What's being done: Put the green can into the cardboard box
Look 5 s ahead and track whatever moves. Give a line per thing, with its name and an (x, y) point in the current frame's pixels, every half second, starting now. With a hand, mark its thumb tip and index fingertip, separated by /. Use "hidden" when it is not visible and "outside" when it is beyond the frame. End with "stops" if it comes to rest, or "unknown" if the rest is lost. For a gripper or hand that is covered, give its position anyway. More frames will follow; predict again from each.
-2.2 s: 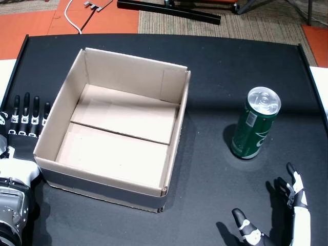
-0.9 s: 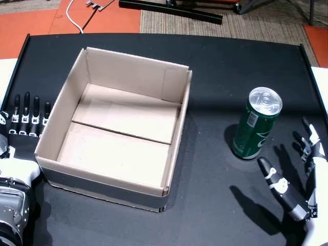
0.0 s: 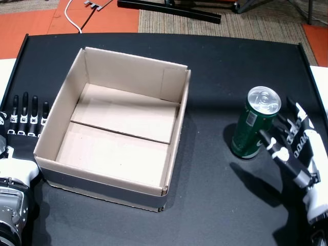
green can: (255, 124) (255, 124) (244, 122) (235, 120) (240, 120) (243, 124) (238, 113) (245, 32) hidden hidden hidden
right robot hand: (261, 132)/(289, 98) (242, 126)/(273, 102) (218, 127)/(253, 106) (208, 123)/(242, 105) (215, 121)/(235, 109) (218, 119)/(231, 112) (217, 114)/(227, 98) (224, 44)/(232, 25) outside outside (136, 0)/(154, 0)

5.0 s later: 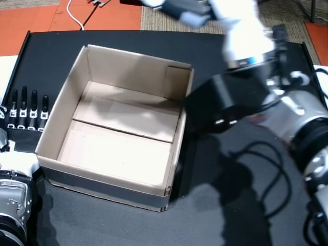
green can: hidden hidden (67, 73) (99, 103) (111, 111) (125, 133) (114, 140) (106, 133) stops
right robot hand: (136, 0)/(154, 0) (85, 48)/(92, 18) (53, 99)/(53, 45) (77, 127)/(83, 82) (88, 134)/(94, 92) (100, 156)/(103, 115) (89, 150)/(92, 109) (81, 144)/(85, 94) (81, 103)/(92, 46) (107, 49)/(126, 0) (229, 0)/(257, 0)

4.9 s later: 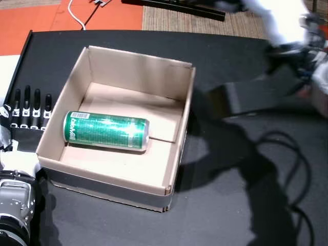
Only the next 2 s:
right robot hand: (194, 0)/(220, 0) (281, 0)/(313, 0) outside (262, 199)/(277, 141) (256, 219)/(270, 177)

